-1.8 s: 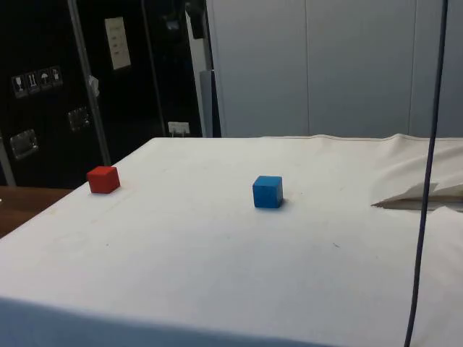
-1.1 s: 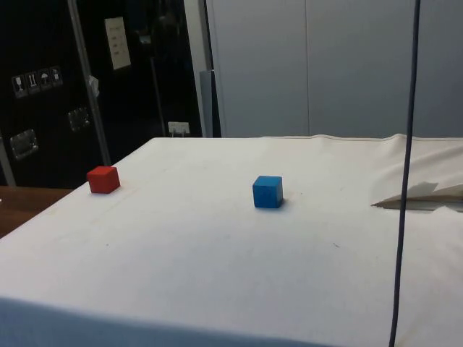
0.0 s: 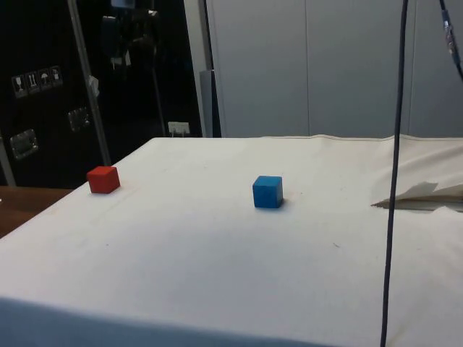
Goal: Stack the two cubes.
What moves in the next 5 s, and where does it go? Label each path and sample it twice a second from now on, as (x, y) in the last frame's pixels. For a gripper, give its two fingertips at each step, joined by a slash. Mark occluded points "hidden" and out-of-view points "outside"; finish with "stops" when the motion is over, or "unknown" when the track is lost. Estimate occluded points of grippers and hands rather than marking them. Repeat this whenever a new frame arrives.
robot gripper: (124, 78)/(151, 70) (111, 95)/(140, 86) (97, 110)/(126, 99) (88, 128)/(117, 115) (86, 145)/(115, 132) (86, 160)/(114, 145) (88, 170)/(115, 155) (90, 177)/(116, 162) (93, 181)/(116, 166) (95, 182)/(115, 168) (97, 181)/(114, 168)

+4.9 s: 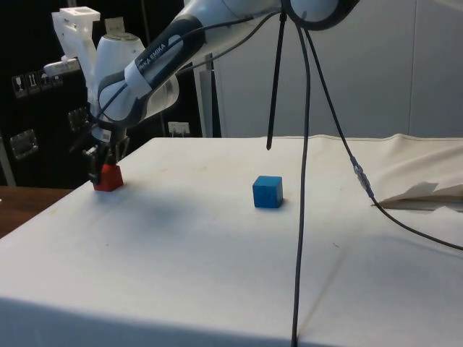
red cube: (107, 178) (107, 169) (107, 160) (109, 151) (114, 143) (123, 136) (136, 134) (152, 134) (169, 134) (187, 134) (203, 136)
robot gripper: (97, 183)/(114, 170) (97, 174)/(115, 161) (97, 165)/(116, 152) (99, 156)/(118, 144) (103, 148)/(123, 136) (113, 141)/(132, 129) (125, 139)/(145, 127) (140, 138)/(160, 127) (157, 138)/(177, 127) (175, 139)/(195, 128) (191, 141)/(210, 129)

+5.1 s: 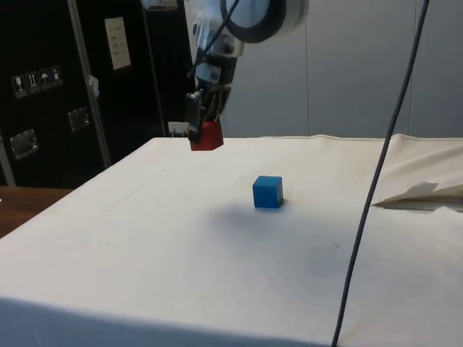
red cube: (206, 136) (223, 141) (240, 147) (256, 153) (264, 165) (268, 166) stops
robot gripper: (195, 141)/(213, 129) (212, 146)/(229, 135) (230, 152)/(245, 140) (246, 158)/(260, 146) (254, 169)/(268, 156) (258, 172)/(271, 158) stops

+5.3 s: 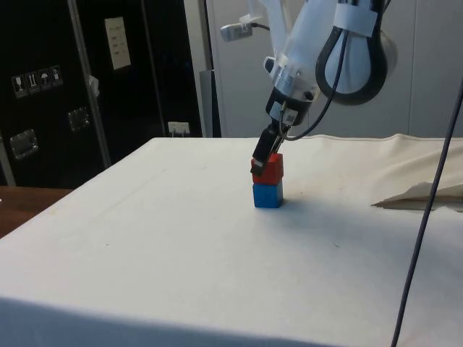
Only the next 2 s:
robot gripper: (255, 174)/(272, 158) (250, 162)/(268, 146) (246, 156)/(264, 141) (243, 150)/(259, 136) (239, 145)/(256, 132)

